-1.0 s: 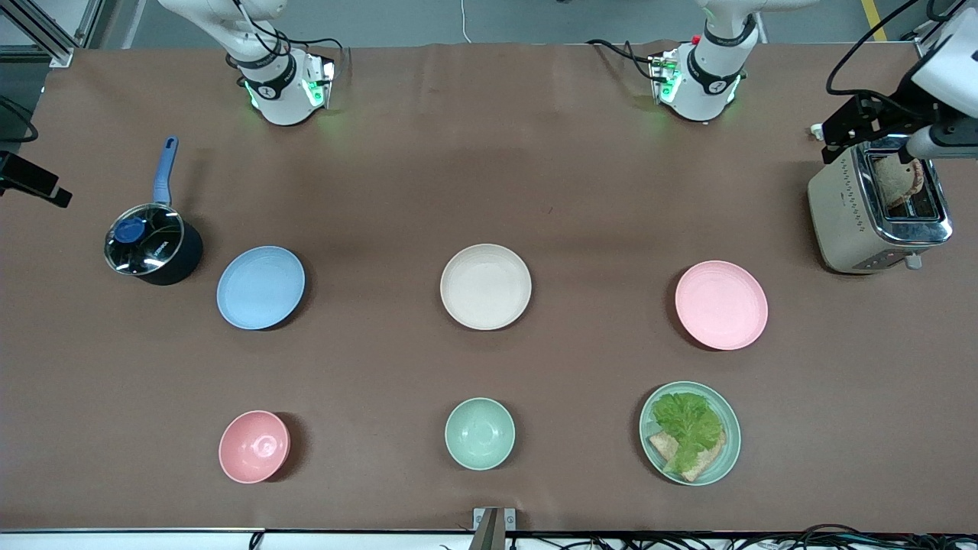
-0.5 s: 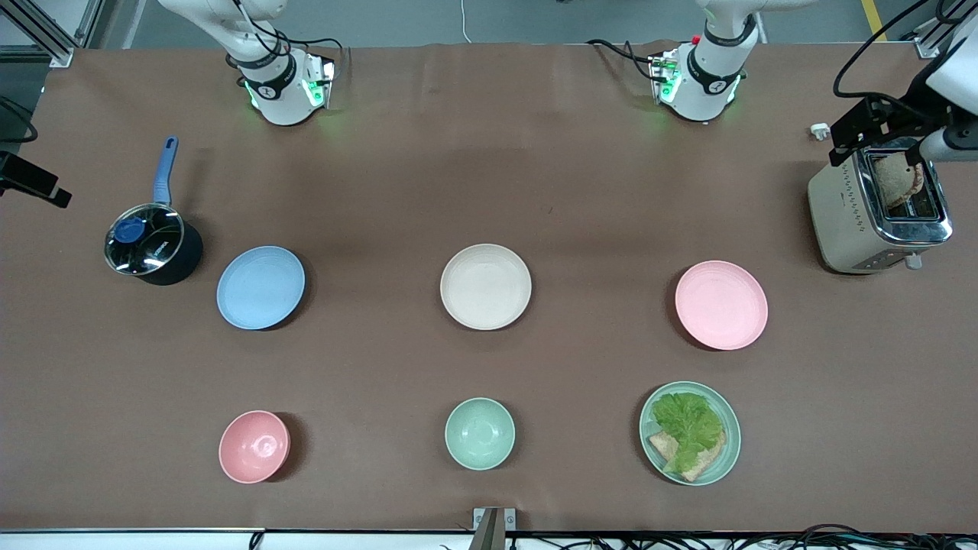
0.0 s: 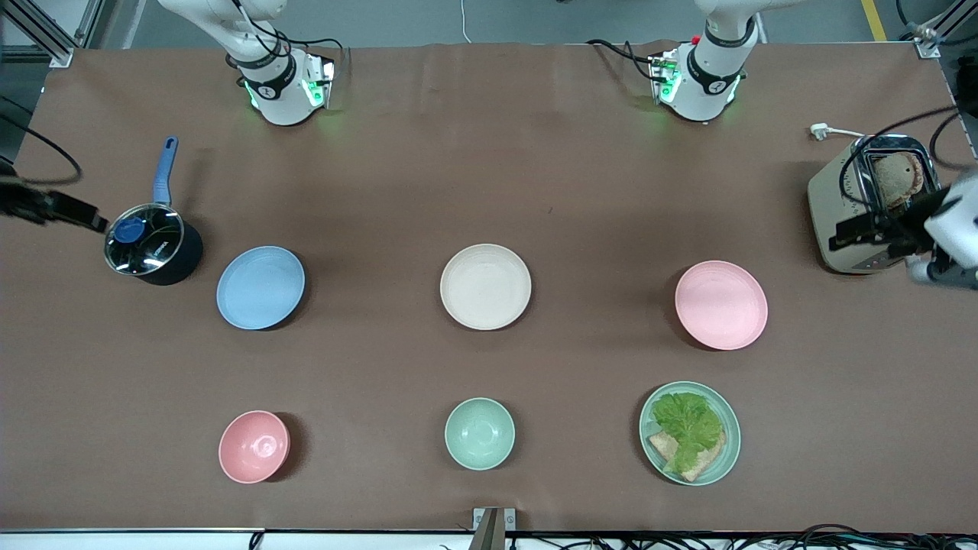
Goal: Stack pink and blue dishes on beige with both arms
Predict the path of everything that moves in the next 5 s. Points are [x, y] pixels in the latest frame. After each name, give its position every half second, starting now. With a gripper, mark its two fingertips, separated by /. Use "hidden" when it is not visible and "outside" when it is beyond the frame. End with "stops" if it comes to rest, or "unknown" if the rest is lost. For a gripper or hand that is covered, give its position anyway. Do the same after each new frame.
pink plate: [721, 304] [721, 304] [721, 304] [721, 304] [717, 303] [643, 298] [561, 292] [498, 287] [486, 291] stops
blue plate: [260, 287] [260, 287] [260, 287] [260, 287] [260, 287] [256, 289] [252, 291] [256, 286] [323, 270] [380, 258] [418, 263]
robot's left gripper: [832, 245]/[886, 252] [802, 297]/[839, 313] [772, 317]/[797, 329] [761, 317]/[776, 326] [759, 318]/[761, 319] [712, 307]/[713, 308] [608, 288]/[609, 288] [536, 276]/[538, 276] [532, 283]/[533, 283] [529, 280]/[531, 279] [523, 272]/[526, 272]
robot's right gripper: [49, 220]/[104, 227] [143, 277]/[185, 275] [184, 311]/[219, 301] [195, 314]/[225, 304] [212, 311]/[232, 304] [222, 308]/[230, 305] [223, 302]/[224, 302] [199, 294]/[201, 294] [282, 271]/[284, 271] [336, 262]/[337, 262] [367, 265]/[369, 265]

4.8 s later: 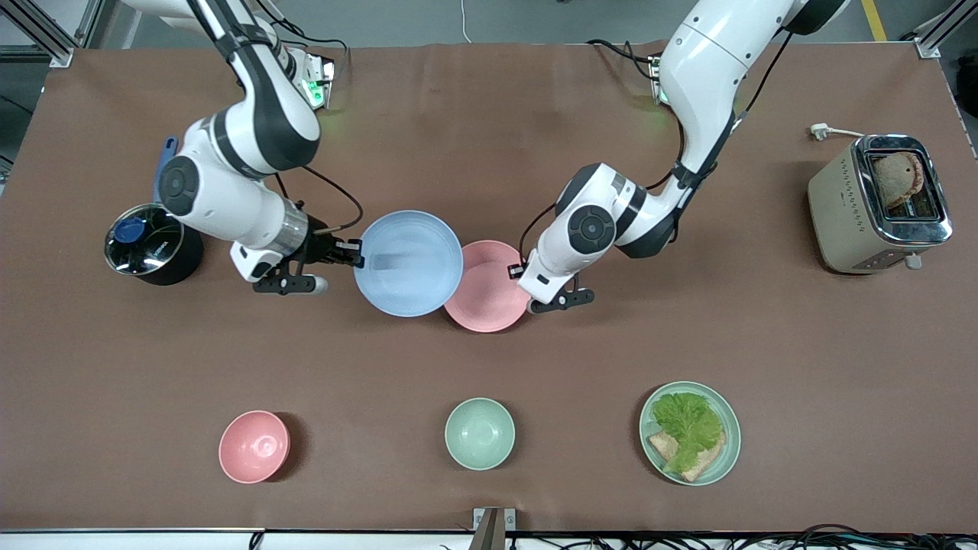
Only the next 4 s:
blue plate: [408, 263] [433, 263] [458, 264] [472, 269] [481, 275] stops
robot's left gripper: [526, 275]/[528, 275] [525, 274]/[533, 272] [552, 293]/[591, 284] [674, 304]/[731, 297] [779, 219]/[850, 223] [796, 169]/[866, 176] [798, 149]/[867, 154] [819, 138]/[891, 140] [820, 145]/[892, 147]
robot's right gripper: [359, 263]/[361, 263] [372, 265]/[374, 265] [410, 262]/[412, 263] [440, 259]/[441, 259] [437, 263]/[445, 263] [410, 269]/[444, 272] [237, 243]/[284, 249] [114, 215]/[169, 229] outside/[48, 206]

